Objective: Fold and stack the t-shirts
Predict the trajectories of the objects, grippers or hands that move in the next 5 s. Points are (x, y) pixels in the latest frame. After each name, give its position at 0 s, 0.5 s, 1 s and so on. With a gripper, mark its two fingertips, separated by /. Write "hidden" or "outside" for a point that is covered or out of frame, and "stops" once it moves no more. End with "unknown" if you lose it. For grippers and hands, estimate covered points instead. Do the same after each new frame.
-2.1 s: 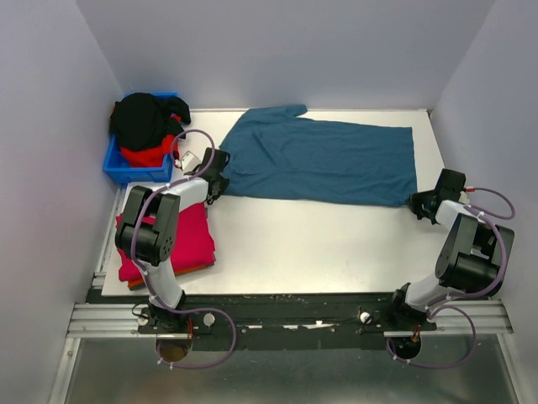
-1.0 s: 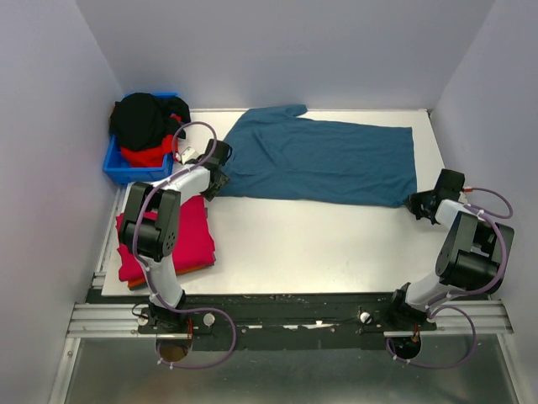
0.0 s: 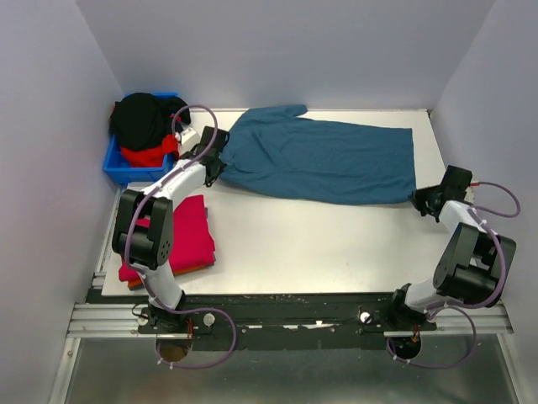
teal t-shirt: (318, 157) (323, 148) (309, 138) (314, 141) (318, 96) (312, 149) (314, 169) (314, 175) (313, 180) stops
robot's left gripper: (213, 172)/(213, 172) (203, 114)/(203, 114) (151, 47)/(151, 47) (190, 60)/(190, 60) (191, 82)/(191, 82) (199, 173)/(199, 173) (206, 194)/(206, 194) (200, 210)/(208, 203) (199, 187)/(215, 176) (229, 177)/(241, 172) (240, 173)/(251, 168)
robot's right gripper: (411, 197)/(411, 197) (444, 148)/(444, 148) (481, 113)/(481, 113) (454, 85)/(454, 85) (440, 101)/(440, 101) (410, 186)/(410, 186) (425, 210)/(425, 210) (428, 208)/(432, 222) (398, 179)/(406, 188) (322, 170)/(325, 171) (291, 168)/(293, 169)

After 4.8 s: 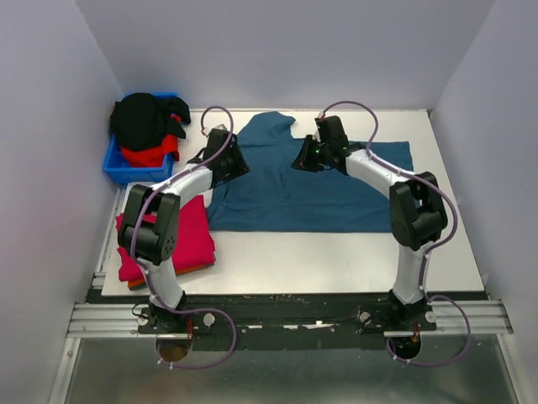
robot's left gripper: (238, 174)/(249, 169) (242, 173)/(253, 168) (242, 175)/(253, 170) (242, 176)/(253, 171) (242, 175)/(253, 171) (240, 175)/(251, 170) (240, 175)/(251, 170) (239, 174)/(251, 170) (238, 174)/(250, 169) (235, 159)/(249, 154) (232, 160)/(246, 155)
robot's right gripper: (293, 166)/(296, 167) (285, 174)/(288, 174) (283, 180)/(286, 181) (282, 177)/(286, 178) (283, 179)/(286, 180) (284, 181)/(284, 181) (290, 181)/(290, 181) (296, 177)/(296, 177) (305, 173)/(307, 174) (302, 185)/(306, 187) (278, 160)/(285, 162)

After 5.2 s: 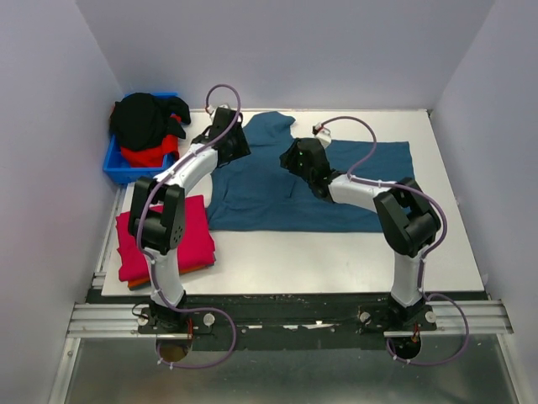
robot's left gripper: (232, 156)/(246, 151) (234, 125)/(247, 119) (240, 130)/(253, 123) (234, 129)/(246, 122) (235, 130)/(244, 125) (246, 128)/(248, 127) stops
robot's right gripper: (282, 156)/(293, 160) (293, 151)/(303, 156) (304, 148)/(314, 153) (328, 144)/(338, 150) (332, 148)/(341, 153) (341, 149)/(349, 155) (376, 137)/(383, 144) (404, 142)/(411, 148) (403, 144)/(410, 151) (407, 137)/(413, 146) (407, 138)/(411, 144)

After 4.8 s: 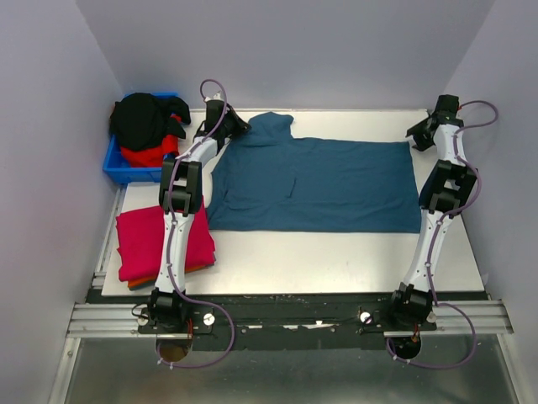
teal t-shirt: (313, 180) (313, 180) (313, 180) (313, 180) (313, 180) (313, 180) (313, 181) (313, 183) (314, 187) (314, 193) (314, 196)
robot's left gripper: (249, 127)/(249, 127) (250, 126)/(250, 126) (249, 126)/(249, 126) (249, 128)/(249, 128) (249, 126)/(249, 126) (249, 117)/(249, 117) (245, 122)/(245, 122) (241, 123)/(241, 123) (238, 134)/(238, 134) (238, 143)/(238, 143) (236, 163)/(236, 163)
robot's right gripper: (407, 138)/(412, 147) (406, 138)/(410, 144) (405, 138)/(409, 144) (407, 146)/(408, 147) (406, 148)/(406, 148) (411, 138)/(411, 138) (412, 148)/(412, 148) (415, 152)/(415, 152) (423, 159)/(423, 159) (425, 170)/(425, 170) (423, 181)/(423, 181)

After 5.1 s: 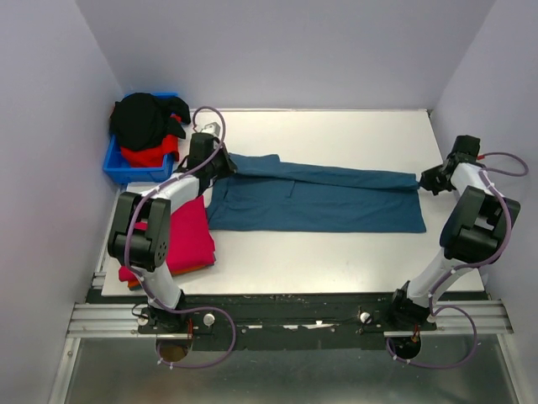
robot's left gripper: (237, 167)/(237, 167) (236, 194)/(243, 191) (228, 165)/(237, 162) (217, 160)/(223, 157) (223, 161)/(225, 160) (222, 163)/(222, 163) stops
robot's right gripper: (422, 185)/(422, 185) (425, 175)/(430, 187) (358, 161)/(366, 169) (299, 147)/(307, 152) (277, 150)/(284, 155) (270, 152)/(276, 157) (273, 154)/(275, 155) (271, 156)/(279, 160) (273, 159)/(273, 159) (275, 170)/(275, 170) (282, 194)/(282, 194)

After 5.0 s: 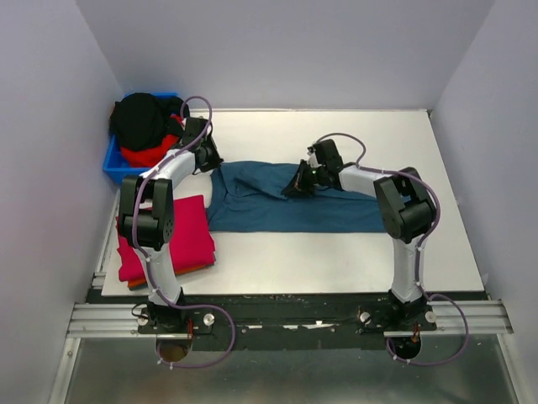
robot's left gripper: (221, 165)/(221, 165) (230, 169)/(230, 169) (236, 181)/(236, 181) (228, 162)/(228, 162) (225, 164)/(225, 164) (212, 157)/(216, 155) (223, 170)/(225, 169) (229, 172)/(231, 171) (229, 172)/(230, 171) (220, 168)/(232, 163) (223, 197)/(234, 193)
robot's right gripper: (282, 194)/(282, 194) (286, 201)/(286, 201) (286, 206)/(296, 210) (273, 197)/(280, 199) (241, 216)/(249, 215) (232, 216)/(240, 214) (240, 221)/(240, 221) (245, 220)/(245, 220) (251, 228)/(259, 225) (284, 218)/(292, 217) (286, 213)/(292, 213)

